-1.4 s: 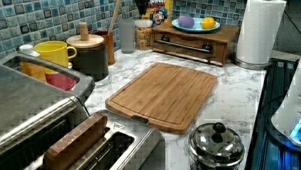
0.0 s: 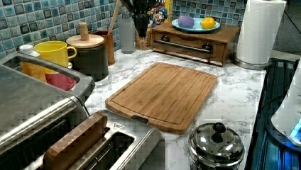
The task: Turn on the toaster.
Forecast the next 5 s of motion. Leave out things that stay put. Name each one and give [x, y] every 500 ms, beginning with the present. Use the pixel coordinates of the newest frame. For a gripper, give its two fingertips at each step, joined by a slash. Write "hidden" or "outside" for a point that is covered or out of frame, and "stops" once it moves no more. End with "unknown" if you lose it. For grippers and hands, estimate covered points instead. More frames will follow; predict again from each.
brown wooden toast slice: [77, 144] [77, 144] [77, 144] [77, 144] [77, 144] [77, 144] [77, 144] [77, 144] [77, 144] [77, 146] [79, 153]
black robot gripper: [143, 38]/[142, 36] [136, 50]/[135, 48] [136, 63]/[135, 61] [136, 76]/[135, 74] [146, 93]/[146, 90] [152, 111]/[152, 108] [151, 113]/[151, 110] [149, 112]/[149, 109] [142, 112]/[142, 109] [139, 116]/[139, 113] [140, 129]/[140, 126]

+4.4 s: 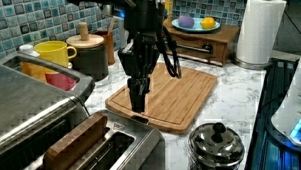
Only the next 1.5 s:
brown wooden toast slice: [77, 144] [78, 152] [80, 156] [81, 160]
black robot gripper: [138, 112]/[138, 109] [140, 128]/[141, 125] [139, 134]/[139, 131] [137, 141]/[138, 138]

